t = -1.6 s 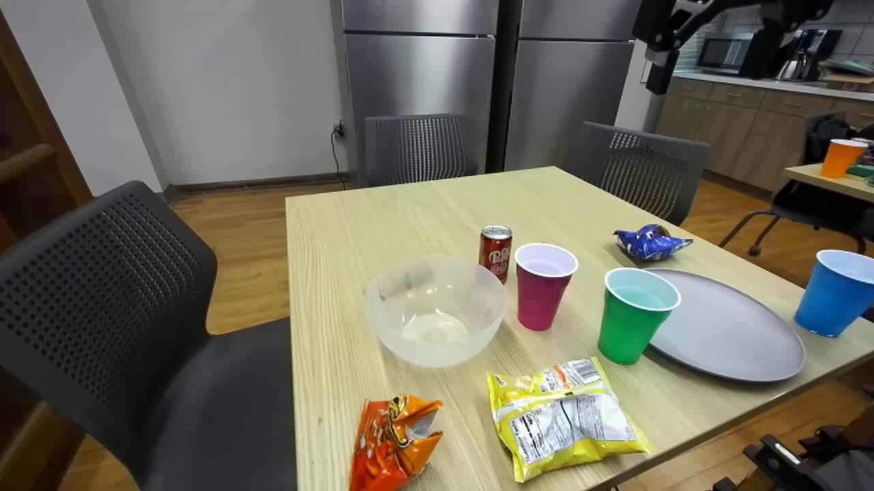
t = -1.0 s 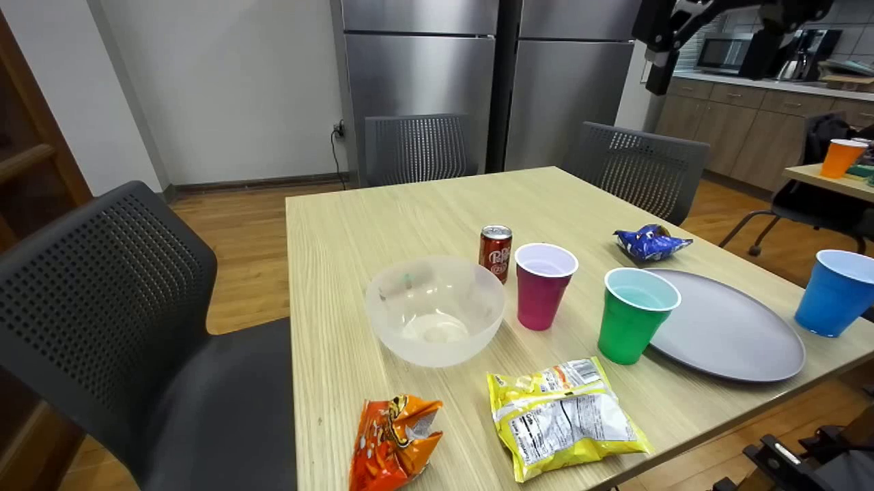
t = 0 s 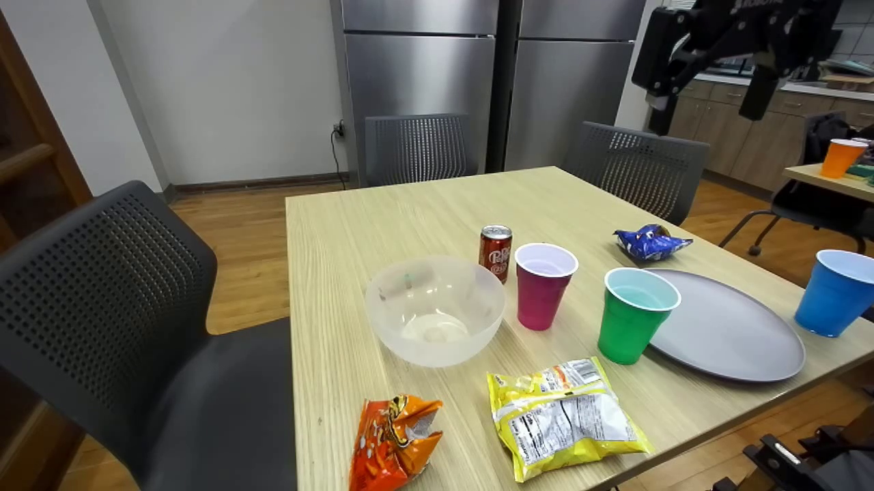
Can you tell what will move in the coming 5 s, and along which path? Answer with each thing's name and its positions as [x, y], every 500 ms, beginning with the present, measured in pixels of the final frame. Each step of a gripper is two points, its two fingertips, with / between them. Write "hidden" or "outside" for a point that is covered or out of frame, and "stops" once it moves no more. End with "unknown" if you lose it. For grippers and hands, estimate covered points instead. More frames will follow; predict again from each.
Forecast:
gripper: [743, 114]/[662, 130] [752, 145]/[677, 163] [762, 172]/[697, 197] [755, 200]/[699, 223] [749, 232]/[698, 251] [740, 246]/[689, 265] [717, 253]/[669, 272] [698, 264]/[651, 283] [687, 274]/[640, 294] [673, 288]/[649, 298] [660, 290]/[656, 292]

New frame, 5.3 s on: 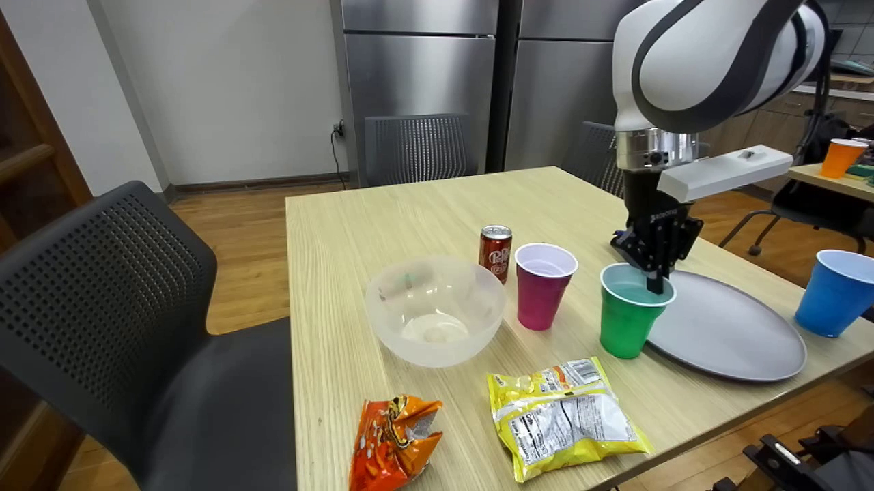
green plastic cup: [632, 308] [632, 313] [637, 313] [649, 281] [674, 257] [689, 238] [688, 237] [679, 242] [675, 254] [681, 261] [694, 263]
gripper: [659, 290]/[657, 291] [659, 293]/[656, 295] [662, 294]/[660, 295] [677, 261]/[674, 261] [705, 242]/[703, 242] [722, 224]/[719, 224] [721, 227]/[717, 226] [711, 232]/[707, 232] [705, 243]/[702, 243] [713, 245]/[693, 244] [732, 238]/[679, 236]

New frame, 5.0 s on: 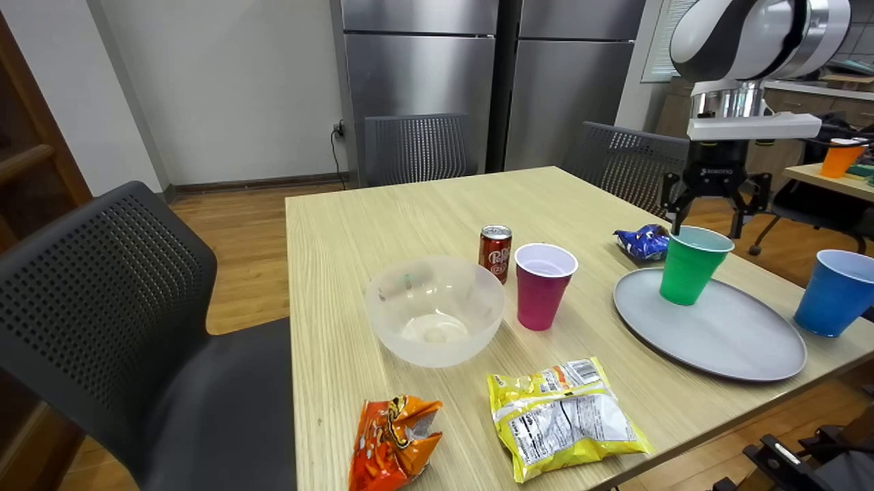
gripper: [732, 238]/[679, 236] [759, 220]/[696, 219] [812, 211]/[741, 210] [865, 221]/[786, 216] outside/[807, 226] outside/[849, 242] outside outside outside/[865, 265] outside/[863, 272] outside/[858, 281]

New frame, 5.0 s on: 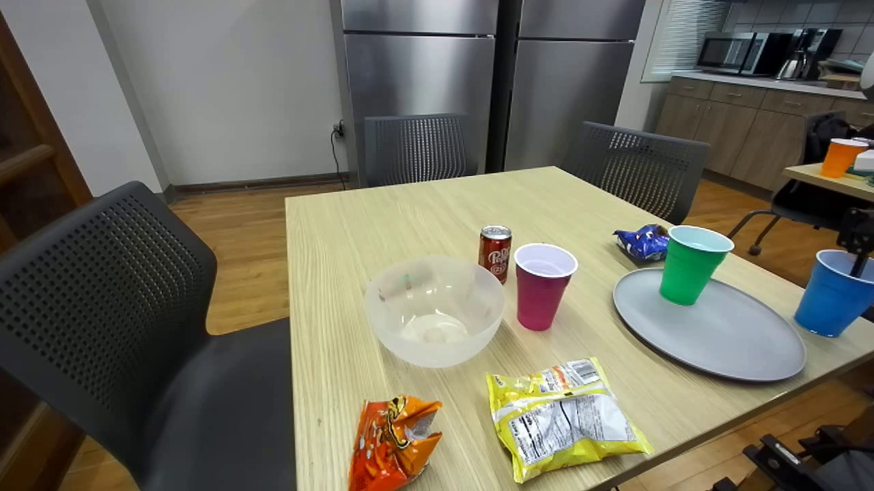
blue plastic cup: [839, 292] [836, 290] [839, 286] [826, 265] [808, 252] [812, 262] [811, 277] [808, 289] [796, 291] [785, 300] [777, 306]
gripper: outside/[858, 281] outside outside [867, 258]/[863, 257] [848, 244]/[844, 243] [859, 253]/[854, 252] [863, 269]/[858, 269] [854, 280]/[850, 280] [838, 280]/[834, 279] [828, 289]/[824, 288] [819, 298]/[815, 297]

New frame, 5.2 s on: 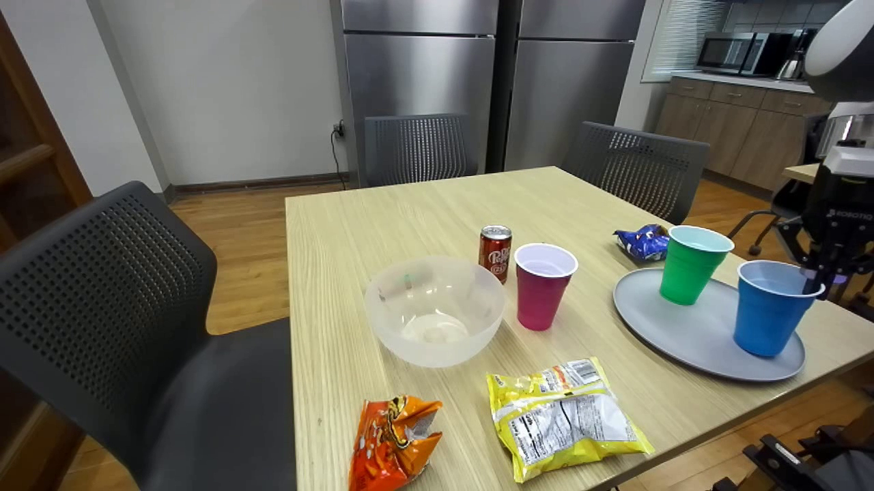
gripper: [818, 298]/[814, 298] [816, 298]/[812, 297] [834, 302]/[797, 295] [871, 299]/[791, 288] outside/[816, 284] outside/[811, 257] [835, 226]/[769, 230] [775, 210]/[718, 218] [721, 205]/[671, 218] [672, 207]/[628, 226] [633, 210]/[591, 234]

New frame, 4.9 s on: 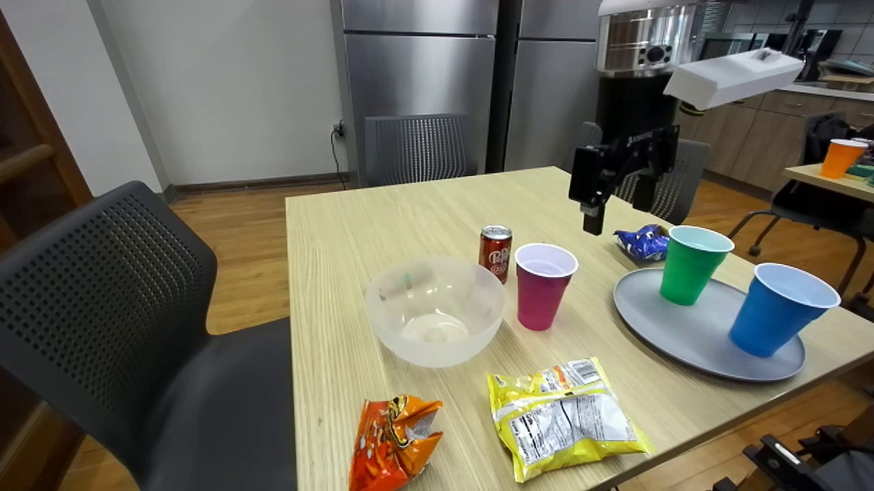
magenta plastic cup: [544, 285] [544, 285] [544, 285] [544, 285] [544, 285] [544, 285] [544, 285] [544, 285] [547, 284] [562, 281] [599, 277]
gripper: [637, 209]/[596, 231] [606, 227]/[565, 253] [583, 243]/[539, 270] [572, 254]/[526, 279] [563, 258]/[518, 280] [551, 258]/[507, 278] [540, 267]/[509, 281] [527, 275]/[522, 277] [527, 274]/[525, 275] [544, 267]/[542, 268] [581, 263]/[579, 264]

